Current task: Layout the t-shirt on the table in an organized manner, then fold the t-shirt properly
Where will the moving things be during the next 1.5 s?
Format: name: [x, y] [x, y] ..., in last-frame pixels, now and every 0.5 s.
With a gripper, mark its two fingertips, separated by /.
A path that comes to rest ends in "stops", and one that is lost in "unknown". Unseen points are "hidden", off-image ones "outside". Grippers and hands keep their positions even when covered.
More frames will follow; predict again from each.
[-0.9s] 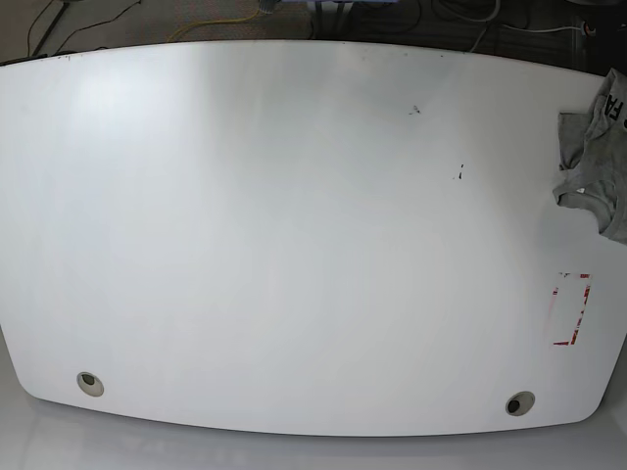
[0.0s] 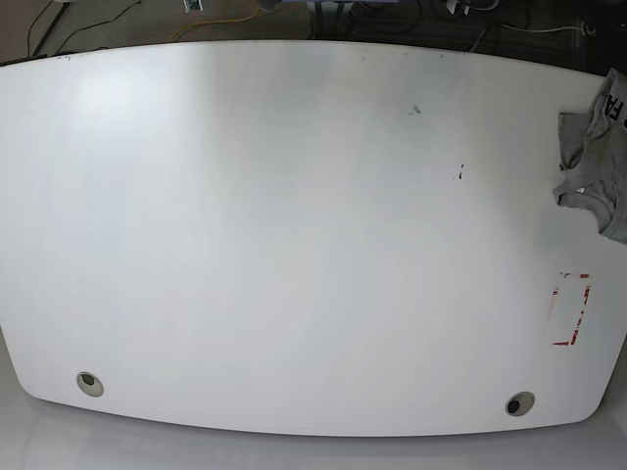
robot's left gripper: outside outside [442, 2]/[439, 2] unknown
robot's right gripper: outside outside [237, 4]/[228, 4] unknown

